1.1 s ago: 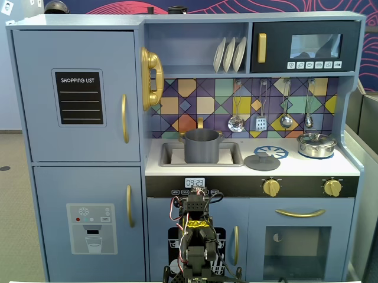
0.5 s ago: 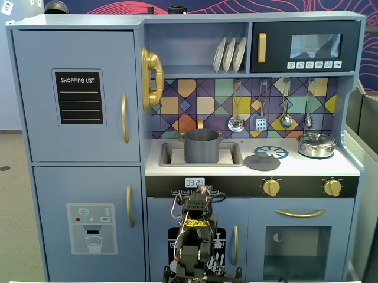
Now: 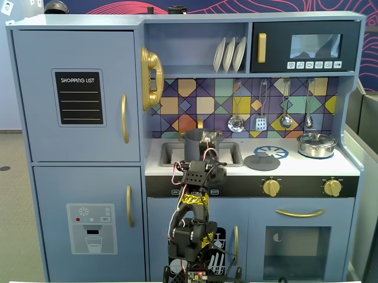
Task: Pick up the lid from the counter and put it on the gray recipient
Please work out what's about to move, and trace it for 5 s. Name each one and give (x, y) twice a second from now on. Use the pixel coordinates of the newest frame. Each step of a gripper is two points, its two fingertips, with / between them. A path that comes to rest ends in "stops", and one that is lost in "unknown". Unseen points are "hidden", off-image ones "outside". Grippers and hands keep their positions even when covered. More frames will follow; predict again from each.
gray lid: (262, 162) (262, 162) (262, 162) (262, 162) (263, 161) (263, 161) (263, 158) (251, 141) (228, 130) (203, 130) (203, 133)
black robot gripper: (212, 163)/(217, 163) (224, 150)/(242, 149) (243, 154)/(259, 153) (252, 157)/(269, 157) (257, 157)/(271, 157) (260, 156)/(268, 156) (259, 153)/(266, 153) (247, 135)/(254, 136) (224, 124)/(231, 125) (199, 124)/(206, 124) (199, 128)/(206, 128)

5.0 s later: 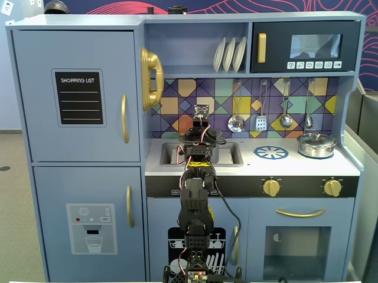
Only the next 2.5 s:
black robot gripper: (199, 128)/(206, 128) (198, 130)/(210, 130) (195, 144)/(206, 144) (195, 182)/(201, 182) (196, 202)/(200, 202) (196, 203)/(200, 203)

